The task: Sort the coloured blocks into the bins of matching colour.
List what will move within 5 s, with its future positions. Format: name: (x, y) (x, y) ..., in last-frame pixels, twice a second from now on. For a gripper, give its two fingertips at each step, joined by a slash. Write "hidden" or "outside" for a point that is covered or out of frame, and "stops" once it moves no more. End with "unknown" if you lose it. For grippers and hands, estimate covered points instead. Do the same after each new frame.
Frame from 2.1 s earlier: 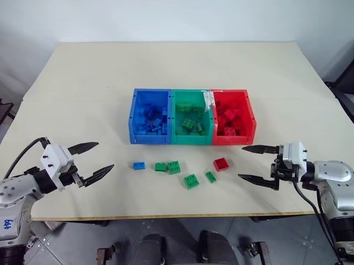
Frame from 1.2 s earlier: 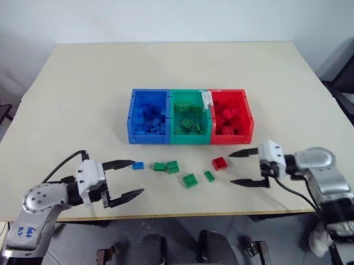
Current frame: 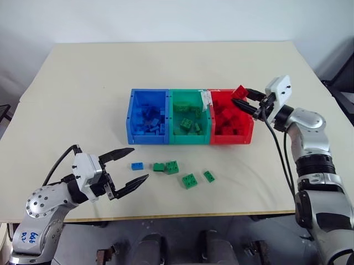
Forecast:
red square block: (240, 93) (230, 107) (226, 105) (226, 105) (225, 105) (223, 105) (222, 105) (221, 105) (223, 105) (224, 105) hidden
small narrow green block: (209, 176) (213, 178) (210, 176) (209, 176) (207, 171) (194, 146) (182, 120) (180, 115) stops
green square block: (189, 181) (194, 182) (191, 181) (191, 181) (190, 181) (189, 181) (189, 181) (188, 181) (190, 181) (191, 181) (189, 135)
left gripper: (135, 149)/(149, 174) (142, 148)/(153, 174) (141, 154)/(151, 182) (133, 162)/(143, 190) (129, 164)/(139, 193) (134, 160)/(143, 189) (138, 157)/(147, 185) (139, 159)/(148, 187) (130, 163)/(140, 190) (121, 166)/(133, 193) (121, 161)/(133, 188)
right gripper: (244, 89)/(231, 99) (267, 116)/(254, 137) (251, 143)/(244, 160) (224, 160)/(224, 174) (210, 167)/(213, 181) (225, 155)/(225, 173) (239, 142)/(237, 166) (235, 150)/(234, 173) (212, 162)/(214, 180) (190, 173)/(194, 187) (187, 129)/(185, 142)

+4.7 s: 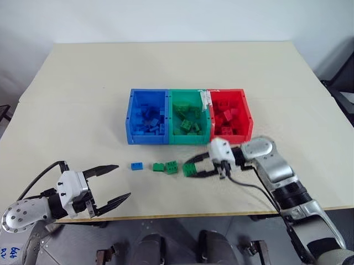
red square block: (223, 105) hidden hidden (226, 105) (228, 106) (230, 106) (231, 107) (225, 105) stops
small narrow green block: (181, 115) (179, 115) (181, 115) (184, 115) (185, 115) (187, 115) (188, 115) (183, 115) stops
green square block: (189, 169) (190, 112) (191, 111) (194, 111) (196, 112) (197, 112) (199, 112) (193, 111) stops
green square block: (171, 167) (170, 168) (171, 168) (174, 167) (174, 167) (176, 166) (194, 129) (188, 129) stops
left gripper: (119, 166)/(131, 193) (122, 158)/(134, 185) (116, 157)/(128, 183) (124, 155)/(132, 180) (174, 156)/(179, 181) (175, 161)/(178, 172) (189, 126)/(196, 139) (176, 113)/(187, 133) (124, 127)/(136, 150) (128, 144)/(135, 169) (155, 152)/(157, 172)
right gripper: (184, 163)/(187, 176) (188, 105)/(184, 120) (223, 134)/(219, 154) (252, 157)/(247, 184) (243, 154)/(238, 183) (240, 153)/(233, 182) (263, 141)/(244, 161) (264, 139)/(245, 159) (240, 145)/(231, 170) (230, 151)/(228, 179) (237, 154)/(232, 180)

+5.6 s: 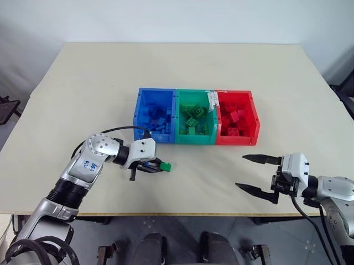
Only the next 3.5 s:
green rectangular block: (165, 167) (188, 124) (196, 113) (196, 120) stops
small blue block: (143, 163) (143, 164) (140, 166) (140, 166) (141, 165) (142, 161) (149, 140) (155, 119)
left gripper: (163, 162)/(163, 171) (183, 122)/(187, 130) (174, 109)/(183, 123) (121, 134)/(134, 155) (110, 148)/(120, 172) (141, 146)/(145, 168) (147, 126)/(153, 144) (152, 106)/(162, 120)
right gripper: (242, 156)/(235, 183) (263, 144)/(247, 165) (264, 134)/(245, 154) (231, 141)/(223, 167) (215, 153)/(215, 180) (222, 152)/(220, 178) (232, 141)/(223, 165) (242, 130)/(226, 151)

